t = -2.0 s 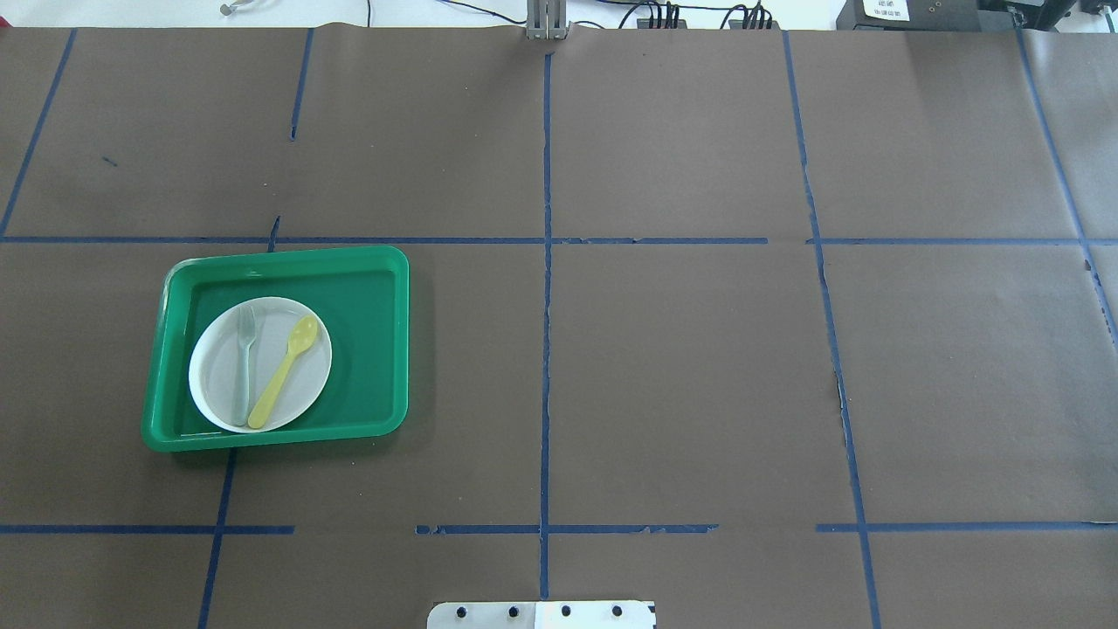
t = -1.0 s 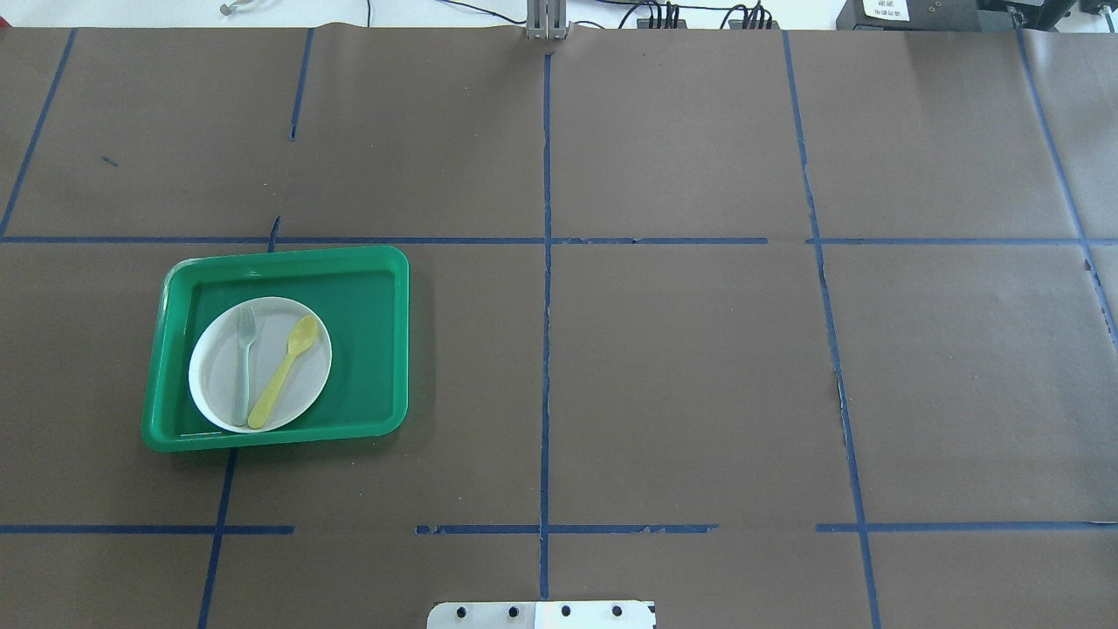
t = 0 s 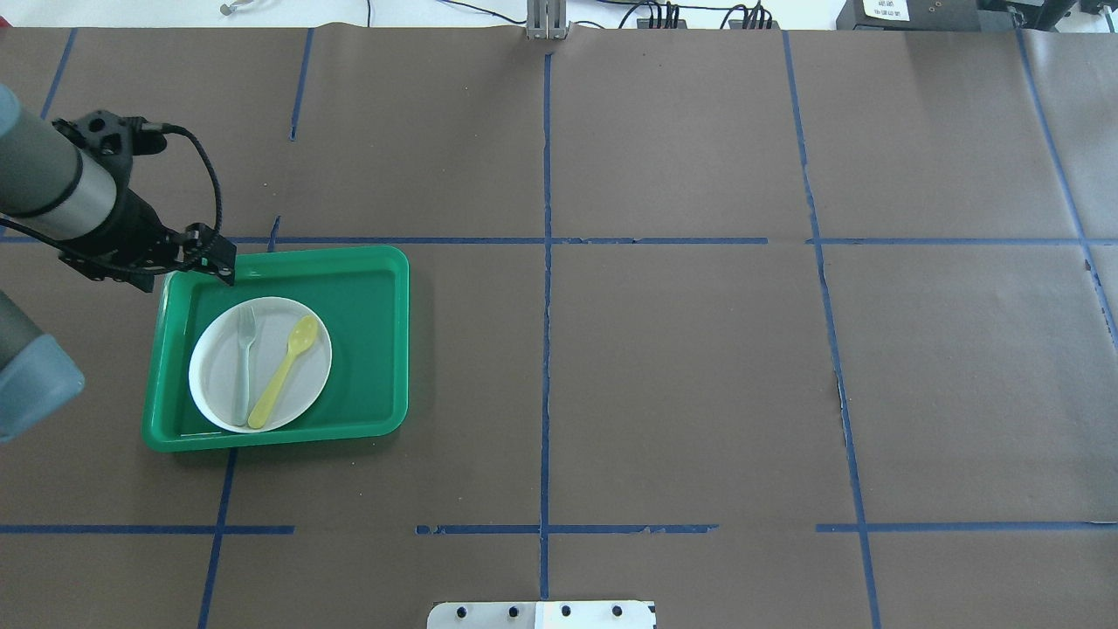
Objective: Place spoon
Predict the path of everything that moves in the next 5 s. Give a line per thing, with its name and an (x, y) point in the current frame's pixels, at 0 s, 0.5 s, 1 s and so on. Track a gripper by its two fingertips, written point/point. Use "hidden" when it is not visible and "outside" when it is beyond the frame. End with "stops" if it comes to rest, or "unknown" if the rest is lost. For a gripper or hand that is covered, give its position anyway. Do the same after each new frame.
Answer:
yellow plastic spoon: (283, 370) (283, 370) (283, 370) (283, 370) (283, 370) (283, 370) (286, 370) (288, 368) (286, 362) (270, 347) (254, 322)
robot's left gripper: (154, 286)/(229, 281) (225, 342)/(292, 336) (249, 361)/(305, 357) (257, 364)/(307, 361) (263, 365)/(309, 363) (268, 367)/(308, 365) (273, 371)/(307, 369) (280, 371)/(298, 370) (287, 368)/(293, 368) (275, 359)/(282, 359) (242, 326)/(249, 326)

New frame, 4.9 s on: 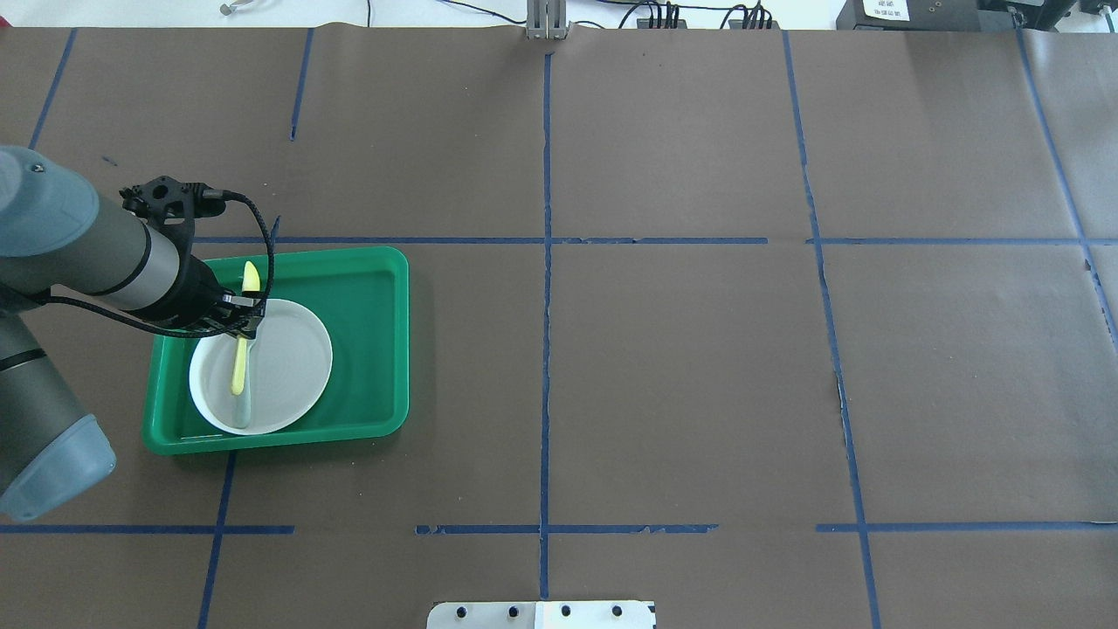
yellow plastic spoon: (245, 327) (278, 310) (314, 317) (353, 342) (361, 350) stops
robot's left gripper: (246, 332)/(253, 332) (266, 315)/(273, 314) (326, 322)/(332, 321) (354, 346)/(360, 346) (360, 353)/(366, 353) (361, 351)/(369, 350) (340, 347)/(386, 342) (288, 289)/(358, 283) (170, 183)/(248, 187) outside/(2, 148) outside

